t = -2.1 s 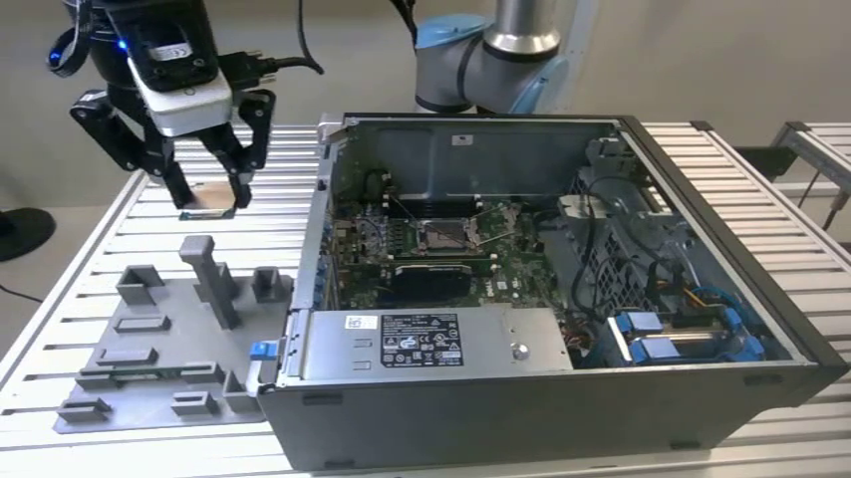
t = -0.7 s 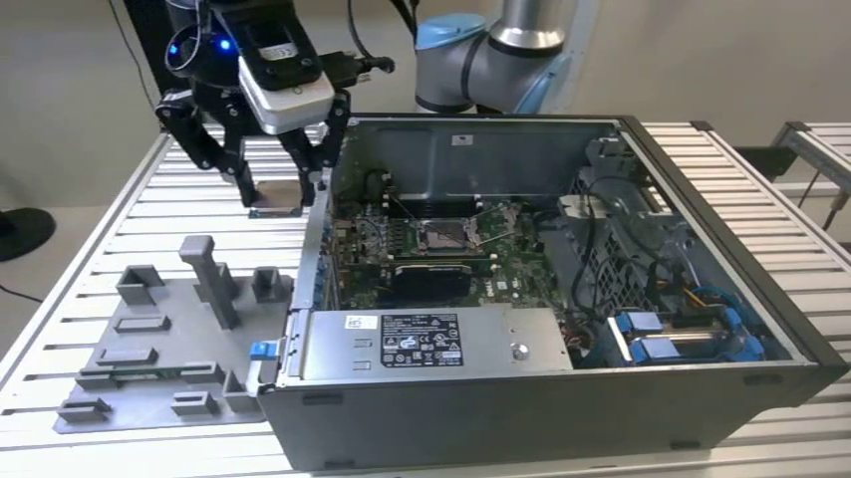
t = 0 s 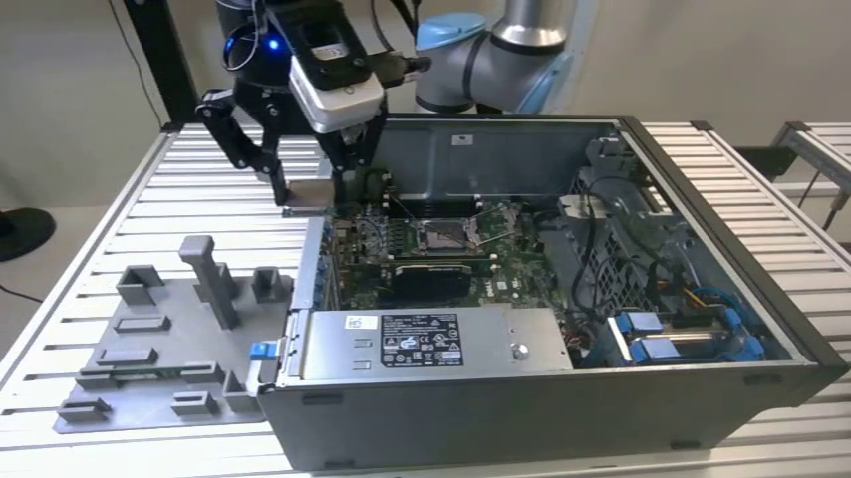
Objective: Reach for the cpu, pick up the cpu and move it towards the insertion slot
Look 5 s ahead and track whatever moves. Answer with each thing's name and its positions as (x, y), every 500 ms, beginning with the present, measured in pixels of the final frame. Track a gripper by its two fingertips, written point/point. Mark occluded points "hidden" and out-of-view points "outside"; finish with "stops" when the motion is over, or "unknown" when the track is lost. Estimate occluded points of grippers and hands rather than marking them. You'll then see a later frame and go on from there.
square silver cpu: (308, 198) (329, 197) (352, 197) (376, 197) (401, 196) (425, 195) (437, 195) (448, 194) (459, 193) (470, 193) (471, 190)
gripper: (323, 198)/(323, 198) (342, 198)/(342, 198) (363, 197)/(363, 197) (387, 197)/(387, 197) (409, 196)/(409, 196) (433, 196)/(433, 196) (456, 195)/(456, 195) (474, 194)/(474, 194) stops

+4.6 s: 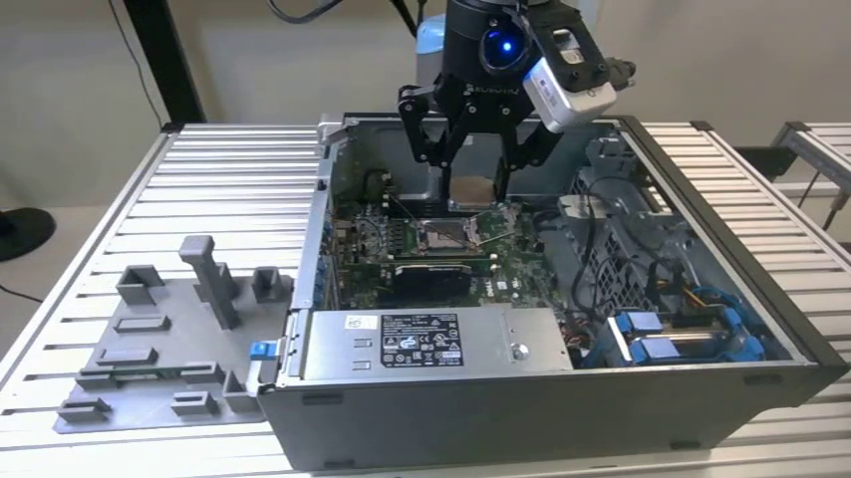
square silver cpu: (472, 193) (471, 189) (470, 186) (469, 183) (467, 174) (464, 164) (461, 154) (463, 147) (465, 139) (468, 135) (467, 129)
gripper: (479, 194)/(479, 194) (479, 194)/(479, 194) (478, 193)/(478, 193) (476, 185)/(476, 185) (473, 175)/(473, 175) (470, 165)/(470, 165) (467, 155)/(467, 155) (467, 147)/(467, 147) (471, 142)/(471, 142) (474, 138)/(474, 138) (472, 132)/(472, 132)

